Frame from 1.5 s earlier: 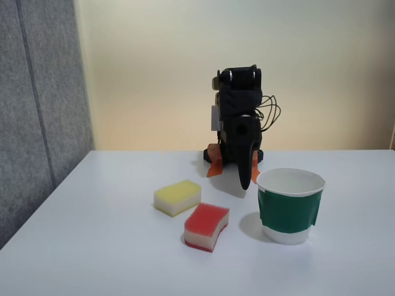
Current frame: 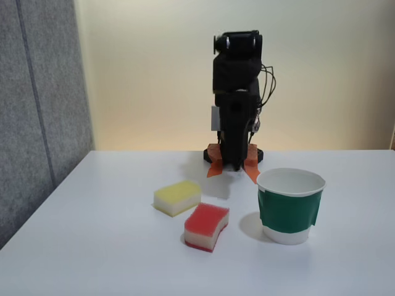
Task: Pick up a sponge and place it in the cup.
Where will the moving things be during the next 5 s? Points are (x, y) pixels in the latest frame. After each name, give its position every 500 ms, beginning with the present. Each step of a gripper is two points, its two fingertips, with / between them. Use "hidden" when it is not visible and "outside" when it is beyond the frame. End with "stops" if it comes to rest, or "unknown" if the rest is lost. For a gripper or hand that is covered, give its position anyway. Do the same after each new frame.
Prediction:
red and white sponge: (207, 227) (207, 227) (207, 227) (207, 227) (207, 227) (207, 227) (207, 227) (205, 225) (224, 207) (257, 178) (291, 150)
black robot gripper: (235, 168)/(237, 171) (231, 176)/(234, 179) (226, 183)/(231, 186) (214, 188)/(228, 194) (197, 191)/(224, 202) (184, 195)/(223, 211) (188, 204)/(231, 226) (191, 215)/(220, 233) (212, 203)/(231, 217) (245, 176)/(265, 188) (278, 149)/(298, 159)

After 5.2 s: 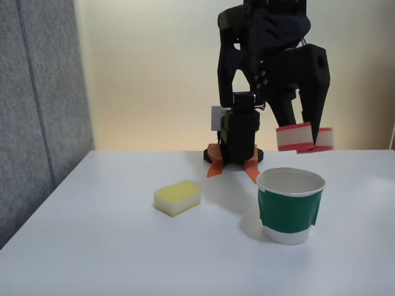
red and white sponge: (304, 138) (277, 187) (249, 235) (227, 274) (227, 274) (219, 278) (213, 281) (213, 281) (211, 294) (264, 182) (319, 117)
black robot gripper: (291, 138)/(312, 148) (284, 141)/(304, 146) (278, 144)/(297, 143) (260, 153)/(284, 149) (215, 203)/(255, 214) (212, 235)/(256, 256) (212, 249)/(249, 275) (202, 265)/(226, 295) (193, 292)/(209, 295) (245, 184)/(267, 205) (301, 120)/(326, 138)

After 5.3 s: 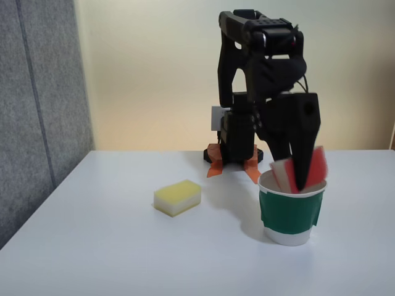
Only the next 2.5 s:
red and white sponge: (299, 171) (285, 180) (274, 187) hidden (252, 198) (252, 199)
white paper cup with green sleeve: (291, 206) (280, 204) (272, 203) (258, 215) (271, 217) (288, 218)
black robot gripper: (286, 175)/(301, 190) (286, 144)/(297, 148) (282, 118)/(287, 117) (234, 177)/(236, 180) (241, 181)/(243, 184) (239, 181)/(242, 184)

